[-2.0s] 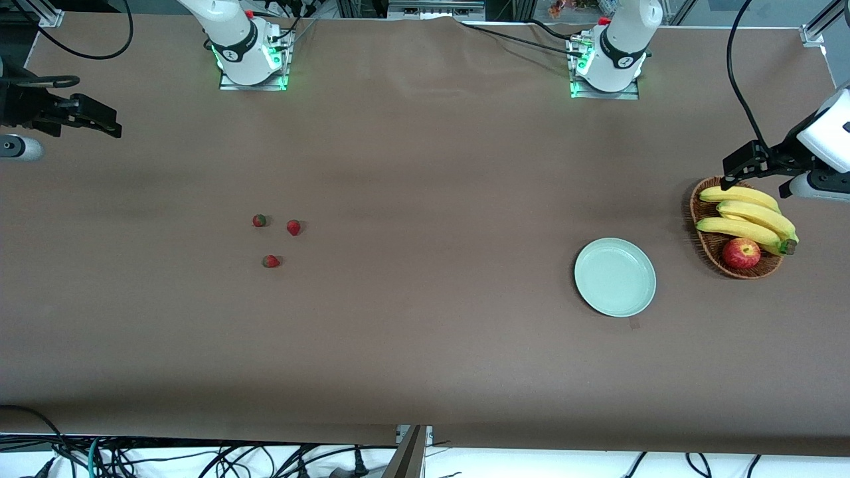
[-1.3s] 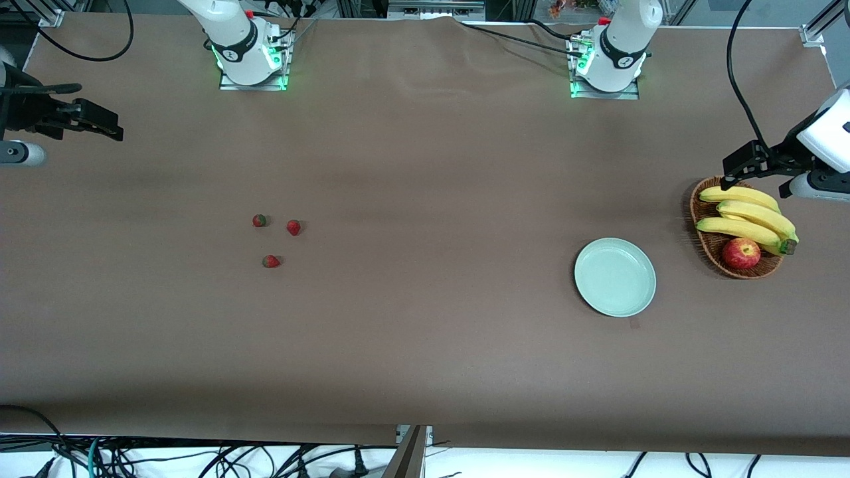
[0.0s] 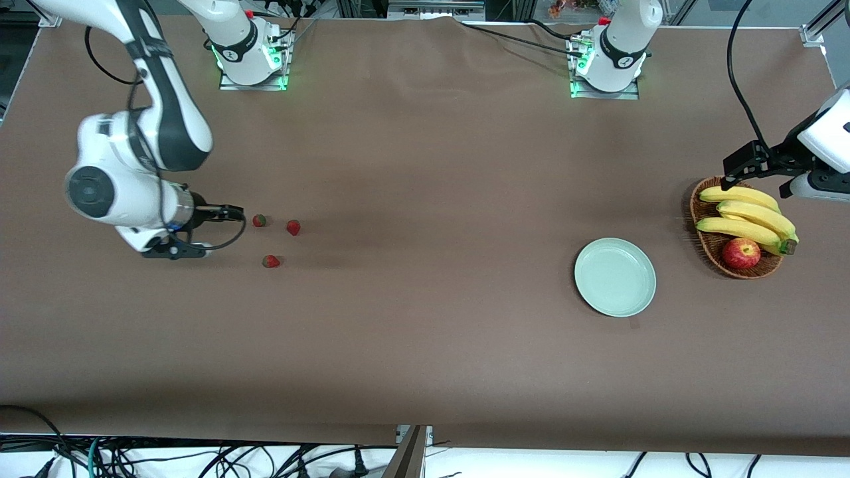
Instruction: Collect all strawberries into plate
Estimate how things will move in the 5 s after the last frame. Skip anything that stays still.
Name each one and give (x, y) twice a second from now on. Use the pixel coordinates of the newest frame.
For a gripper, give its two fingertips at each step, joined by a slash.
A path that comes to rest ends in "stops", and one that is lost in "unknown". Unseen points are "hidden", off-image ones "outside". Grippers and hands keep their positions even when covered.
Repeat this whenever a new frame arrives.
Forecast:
dark red strawberry: (259, 220) (259, 220) hidden hidden hidden (270, 231) (353, 230) (401, 235) (445, 241) (485, 247) (485, 247)
robot's left gripper: (725, 186)/(779, 192) (725, 186)/(779, 192) (725, 186)/(779, 192) (725, 186)/(779, 192) (725, 186)/(779, 192) (725, 186)/(779, 192) (725, 186)/(779, 192) (725, 186)/(780, 192) (726, 186)/(780, 192) (726, 185)/(780, 191) (653, 184)/(698, 196)
robot's right gripper: (200, 218)/(238, 218) (225, 222)/(259, 222) (233, 226)/(266, 226) (244, 224)/(267, 224) (252, 221)/(263, 221) (257, 233)/(269, 232) (345, 229)/(357, 230) (446, 226)/(458, 229) (468, 231)/(481, 233) (416, 245)/(451, 251) (300, 243)/(337, 243)

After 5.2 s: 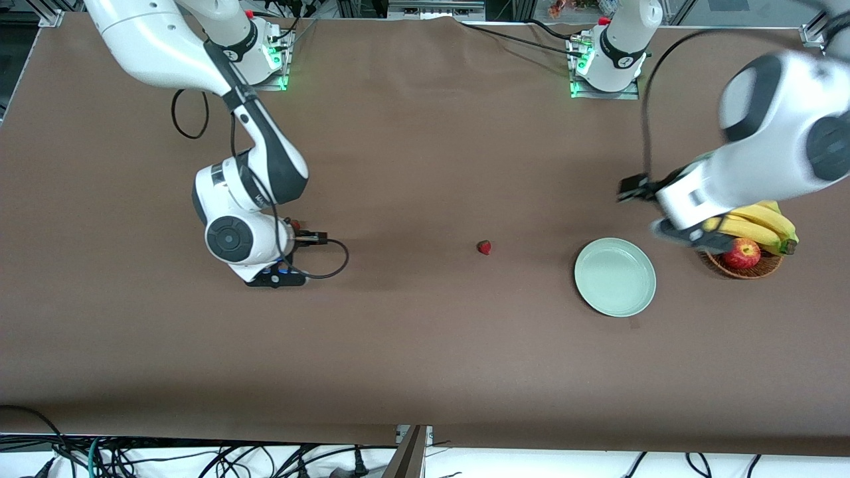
dark red strawberry: (485, 247) (485, 247) hidden hidden hidden hidden hidden hidden hidden hidden (595, 274)
red strawberry: (294, 227) hidden hidden hidden hidden hidden hidden (470, 245) (487, 257) (488, 268) (486, 268)
robot's left gripper: (620, 198)/(662, 210) (510, 239)/(547, 238) (468, 245)/(500, 243) (475, 246)/(490, 245) (500, 250)/(512, 250) (586, 266)/(599, 268) (589, 272)/(601, 275) (587, 274)/(621, 283) (573, 267)/(611, 277) (510, 259)/(546, 264) (471, 264)/(505, 269)
robot's right gripper: (280, 240)/(317, 239) (281, 228)/(315, 228) (278, 223)/(306, 221) (285, 227)/(302, 227) (288, 229)/(300, 228) (328, 232)/(340, 232) (423, 234)/(435, 237) (471, 239)/(482, 241) (432, 247)/(463, 255) (312, 254)/(350, 255) (261, 259)/(296, 255)

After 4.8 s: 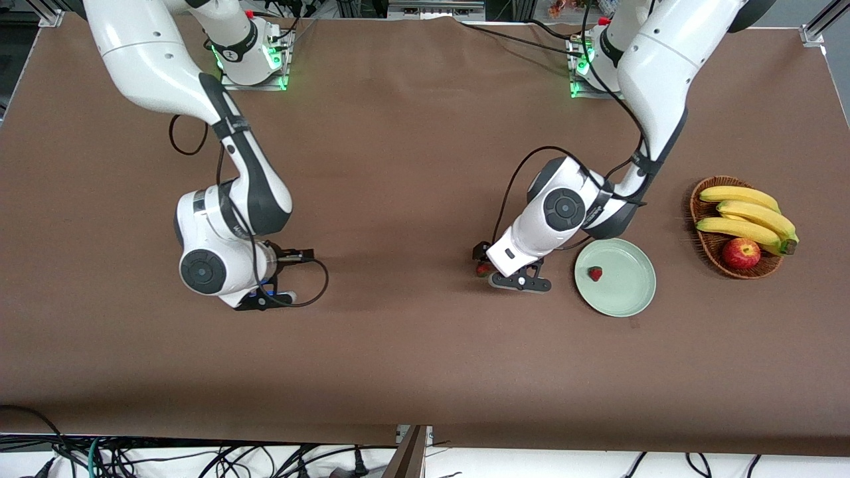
red strawberry: (486, 268) hidden hidden hidden hidden hidden hidden hidden (640, 284) stops
red strawberry: hidden hidden hidden (276, 263) (333, 253) (398, 244) (478, 233) (482, 221) (483, 216) hidden hidden
robot's left gripper: (480, 262)/(514, 267) (474, 265)/(502, 270) (488, 270)/(499, 272) (510, 274)/(522, 275) (579, 276)/(592, 279) (616, 273)/(629, 278) (606, 273)/(632, 283) (593, 263)/(629, 276) (508, 234)/(544, 239) (466, 213)/(500, 216) (471, 212)/(497, 216)
robot's right gripper: (269, 258)/(305, 255) (258, 259)/(291, 254) (254, 260)/(286, 254) (263, 259)/(280, 255) (276, 258)/(288, 256) (394, 239)/(405, 240) (476, 229)/(488, 233) (405, 251)/(442, 257) (235, 233)/(282, 230) (116, 156)/(172, 153) (73, 133)/(131, 133)

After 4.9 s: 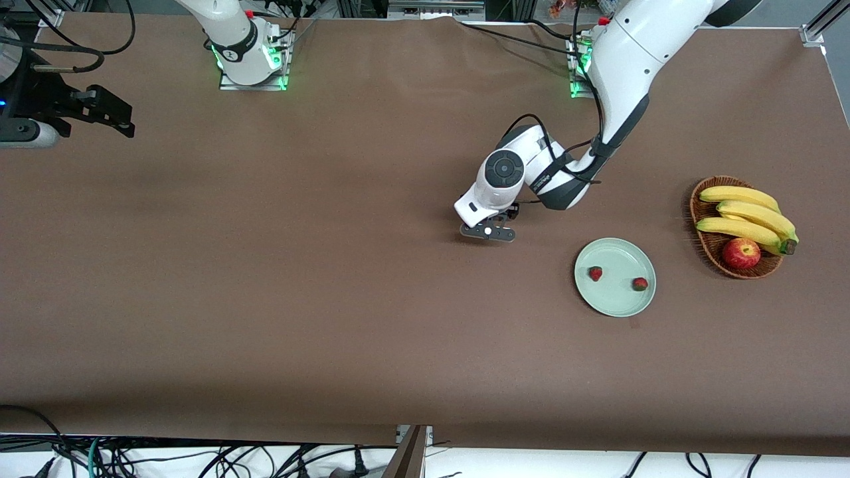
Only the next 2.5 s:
robot's left gripper: (470, 212)/(499, 216) (484, 219)/(498, 221) (574, 250)/(590, 254) (608, 269)/(622, 274) (618, 271)/(657, 283) (668, 246)/(721, 254)

